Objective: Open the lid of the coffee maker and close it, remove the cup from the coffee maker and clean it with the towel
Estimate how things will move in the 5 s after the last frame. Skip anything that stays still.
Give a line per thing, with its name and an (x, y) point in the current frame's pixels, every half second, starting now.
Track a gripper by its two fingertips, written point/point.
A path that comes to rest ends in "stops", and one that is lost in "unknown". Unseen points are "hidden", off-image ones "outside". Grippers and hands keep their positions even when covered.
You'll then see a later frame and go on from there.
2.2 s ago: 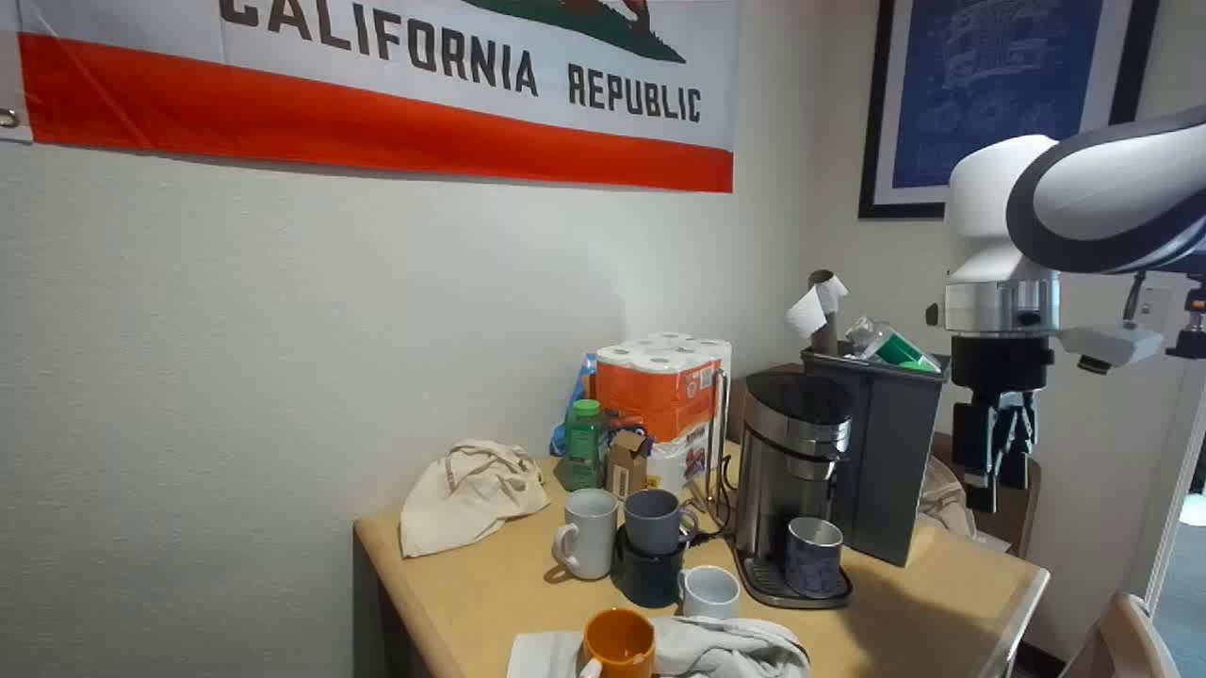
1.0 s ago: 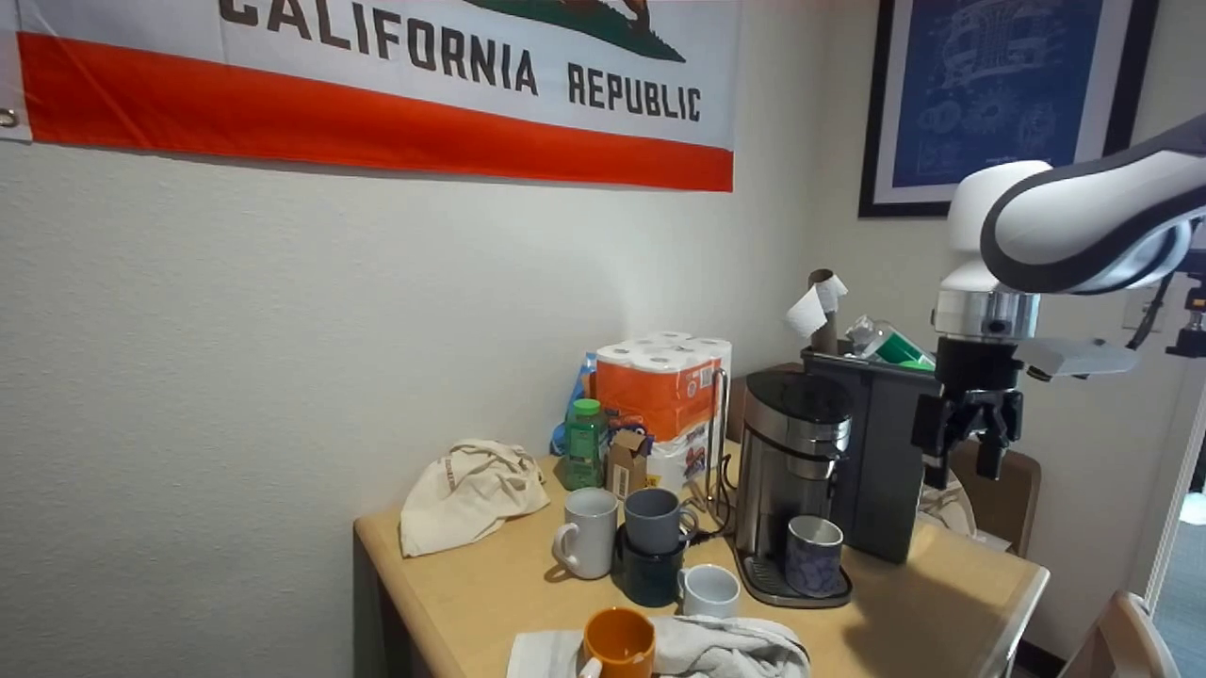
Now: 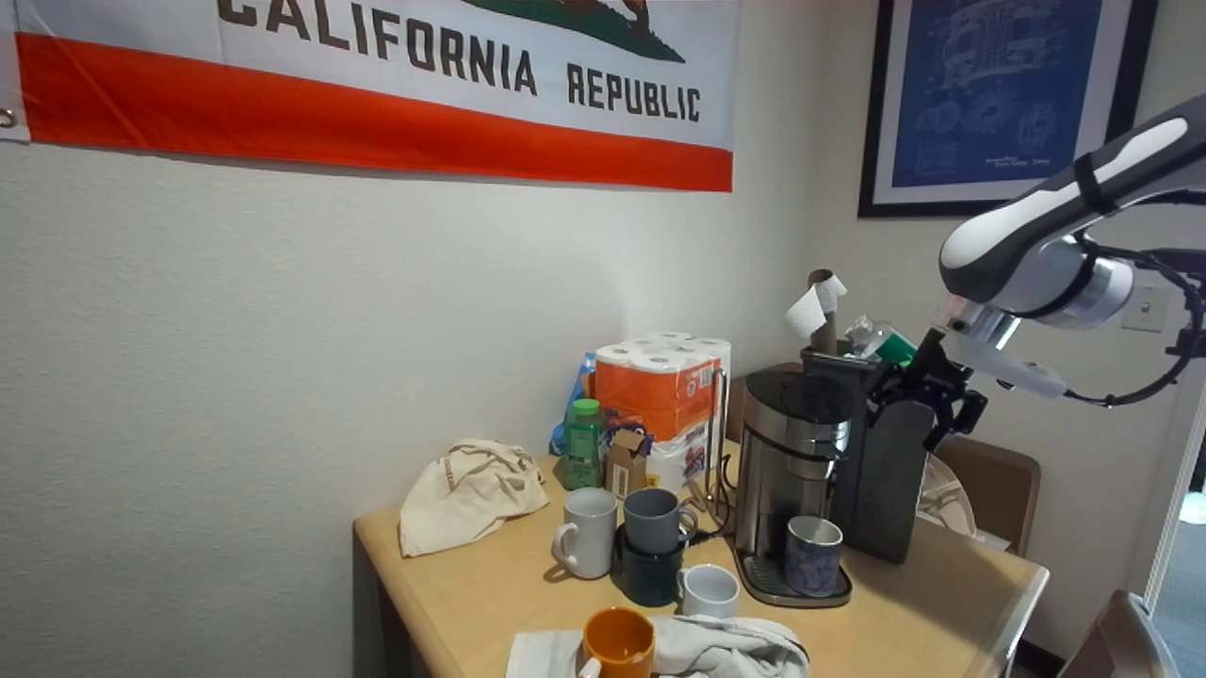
black coffee maker lid: (799, 394) (799, 394) (799, 394) (798, 392) (795, 386) (792, 381) (790, 373) (797, 359) (793, 350) stops
gripper: (927, 450)/(872, 429) (912, 440)/(860, 411) (908, 436)/(859, 404) (906, 438)/(858, 404) (901, 433)/(855, 398) (889, 416)/(844, 380) (886, 409)/(842, 373) (889, 398)/(848, 359) (880, 388)/(842, 347) stops

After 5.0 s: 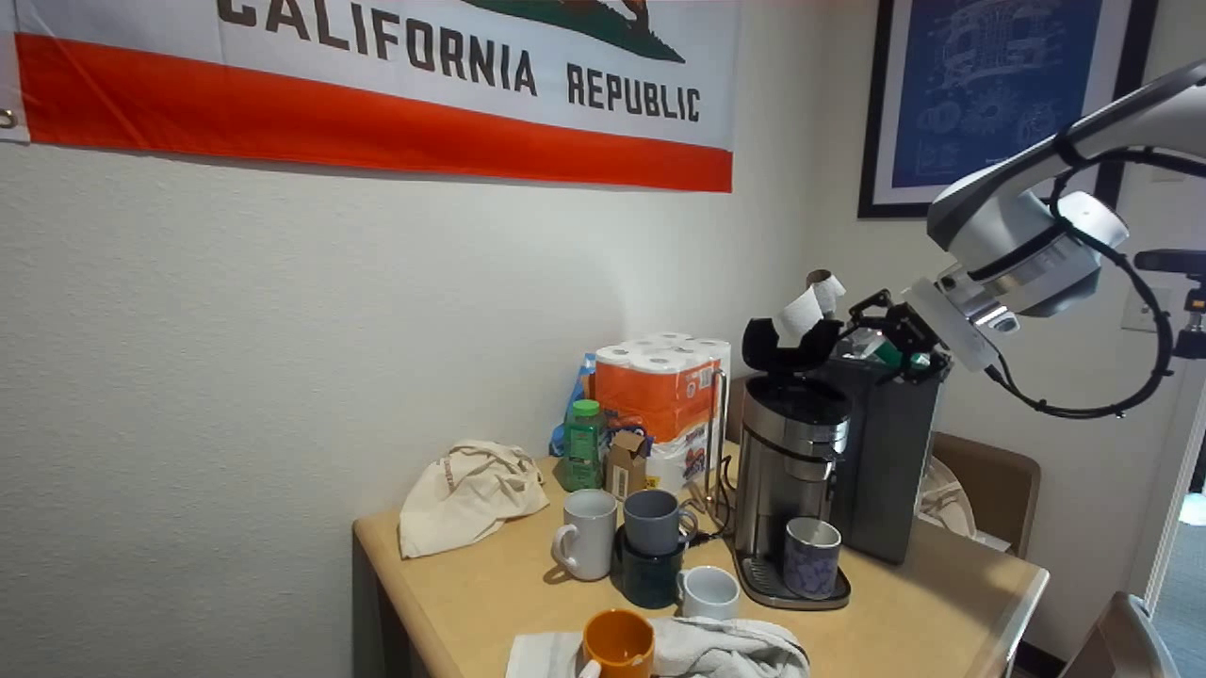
black coffee maker lid: (791, 347) (791, 347) (791, 347) (791, 347) (795, 351) (797, 369) (798, 380) (798, 388) stops
gripper: (881, 383)/(844, 342) (881, 382)/(846, 341) (881, 382)/(846, 341) (878, 385)/(843, 344) (875, 394)/(836, 354) (891, 407)/(843, 373) (915, 417)/(860, 388) (953, 455)/(891, 429) (974, 529)/(908, 496) (932, 576)/(874, 538) (897, 585)/(844, 547)

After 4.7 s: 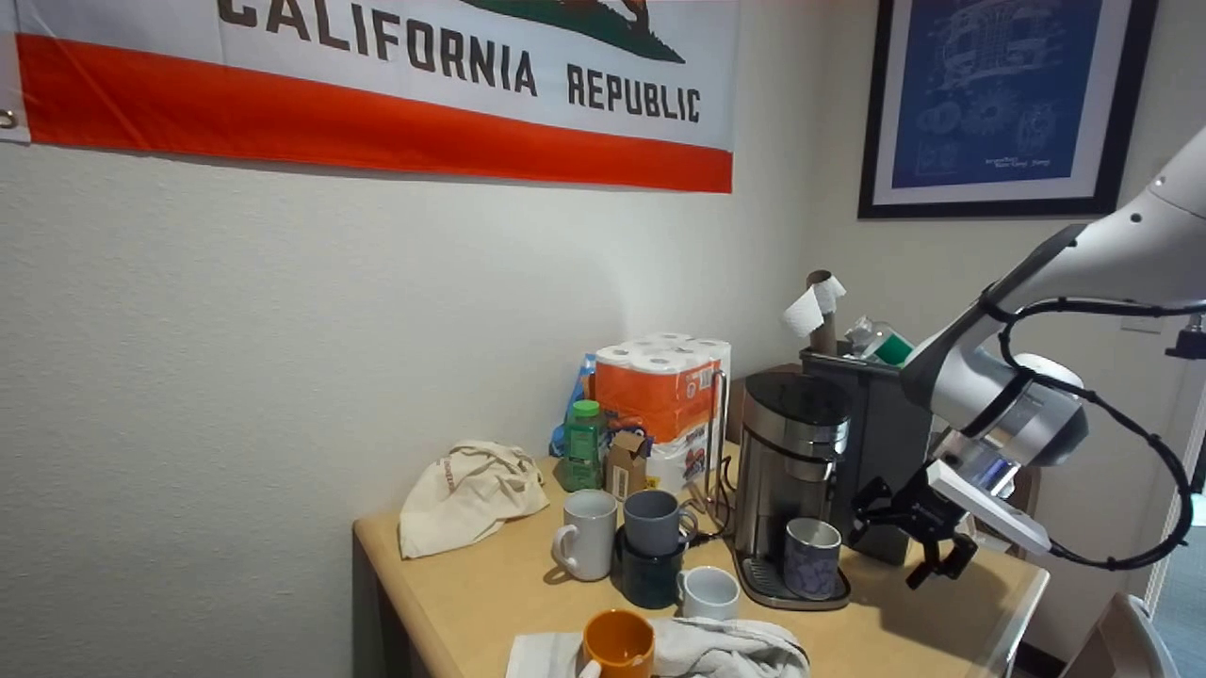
purple patterned mug: (812, 557) (805, 556) (805, 556) (806, 556) (810, 556) (811, 556) (816, 564) (833, 588) (829, 630) (827, 652) hidden
gripper: (911, 585)/(856, 547) (888, 578)/(838, 539) (883, 570)/(833, 531) (880, 580)/(832, 544) (859, 576)/(827, 554) (842, 570)/(838, 568) (845, 575)/(841, 573) (863, 585)/(859, 584) (865, 612)/(861, 612) (843, 676)/outside outside

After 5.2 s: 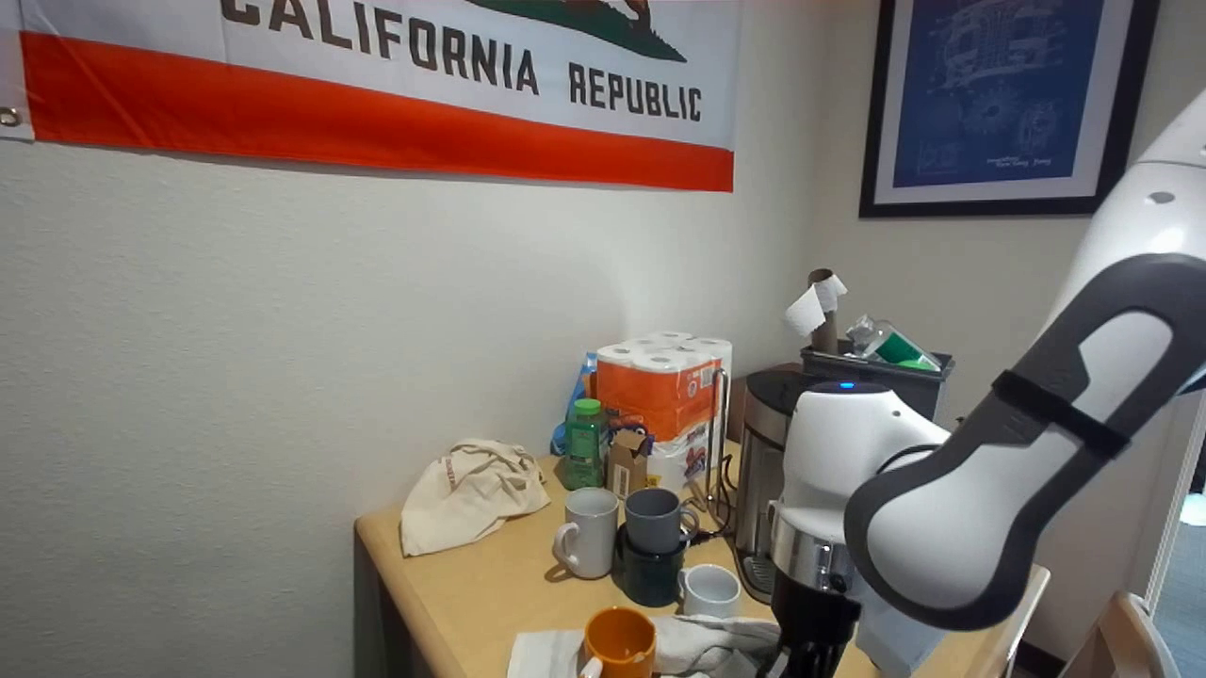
white towel: (669, 654) (669, 654) (669, 654) (669, 654) (669, 654) (669, 654) (669, 654) (671, 654) (674, 654) (683, 650) (708, 634)
gripper: outside outside outside (779, 661)/outside (776, 623)/(727, 650) (791, 614)/(740, 636) (801, 629)/(750, 648) (801, 658)/(764, 672) (784, 659)/(778, 661) (808, 647)/(802, 649) (798, 590)/(791, 592)

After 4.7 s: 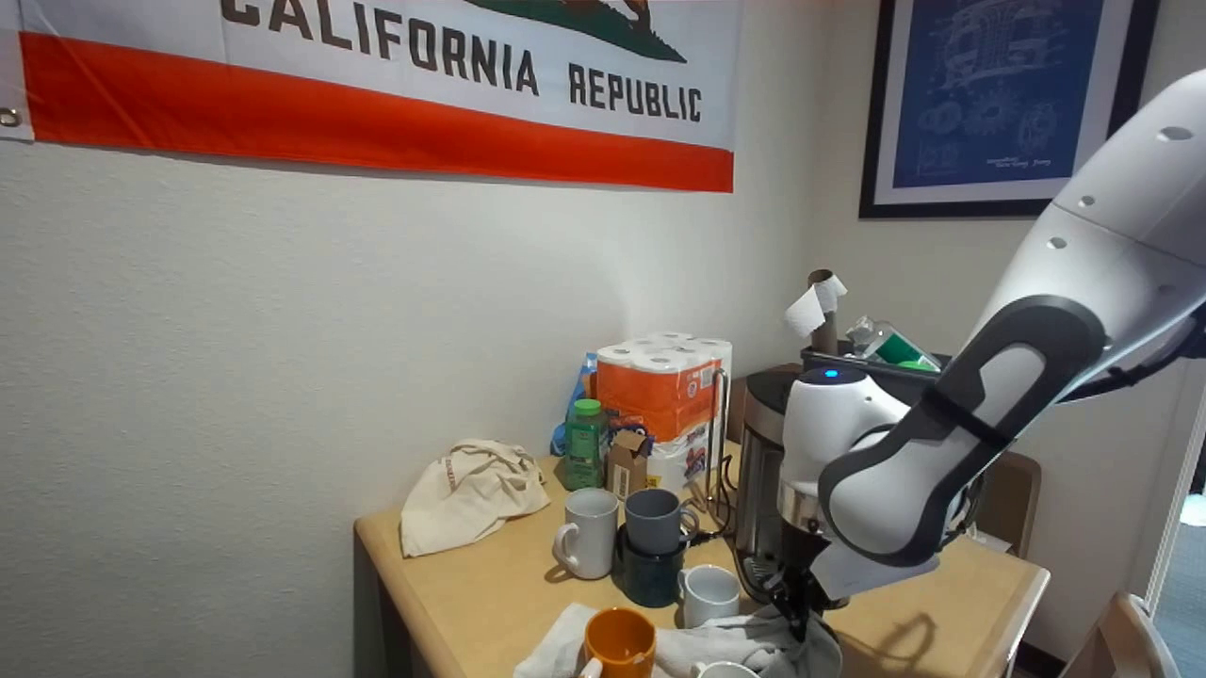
white towel: (688, 648) (718, 627) (727, 633) (735, 641) (727, 647) (715, 652) (707, 657) stops
gripper: (805, 634)/(799, 636) (798, 578)/(792, 580) (805, 583)/(800, 585) (789, 615)/(784, 616) (763, 657)/(758, 659) (737, 659)/(732, 661) outside outside outside outside (732, 674)/outside

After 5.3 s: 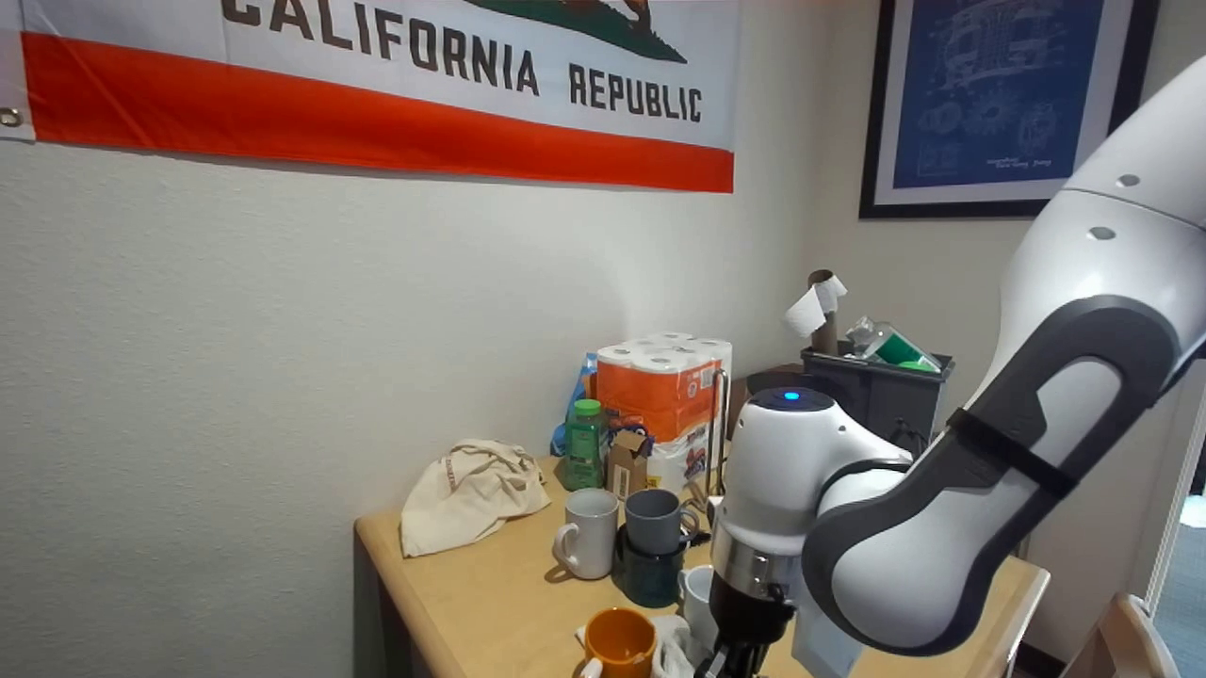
white towel: (697, 661) (699, 661) (702, 659) (705, 655) (704, 656) (702, 658) (702, 659) (709, 651) (724, 612) (748, 623) (773, 642)
gripper: outside outside outside outside outside outside outside (727, 659)/(722, 663) (738, 561)/(733, 563) (801, 530)/(796, 532) (829, 594)/(824, 596)

